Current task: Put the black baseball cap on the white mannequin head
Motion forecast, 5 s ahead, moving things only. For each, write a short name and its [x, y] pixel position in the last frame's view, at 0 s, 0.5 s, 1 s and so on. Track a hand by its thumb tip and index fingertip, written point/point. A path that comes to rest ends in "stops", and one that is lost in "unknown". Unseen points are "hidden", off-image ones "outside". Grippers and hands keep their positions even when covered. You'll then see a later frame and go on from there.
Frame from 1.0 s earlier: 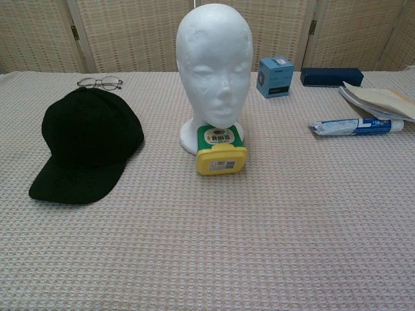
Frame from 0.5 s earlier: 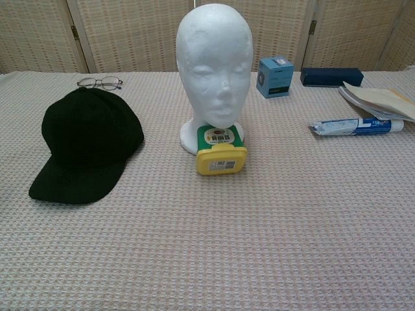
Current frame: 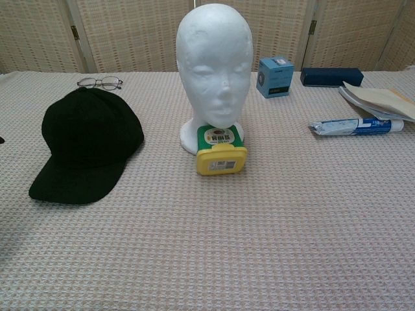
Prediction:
black baseball cap: [88, 146] [88, 146] [88, 146] [88, 146] [88, 146] [89, 147] [89, 146] [90, 126] [78, 98] [71, 75] [58, 23]
five-fingered robot hand: outside [36, 220]/[53, 157] [49, 221]/[65, 175] [54, 212]/[61, 183] [53, 207]/[59, 186] [55, 202]/[57, 189] [56, 194]/[55, 187] [53, 175]/[50, 172] [28, 131]/[22, 123] outside outside

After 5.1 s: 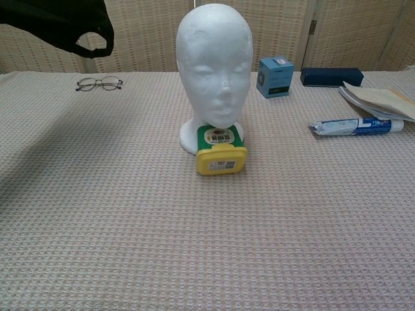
black baseball cap: [55, 12] [81, 0] [135, 0] [187, 0] [216, 4] [219, 22] [215, 39] stops
five-fingered robot hand: outside outside outside outside outside [174, 11]/[166, 4] [165, 40]/[159, 20] [137, 71]/[156, 25] [95, 98]/[115, 44] [50, 135]/[70, 73] outside

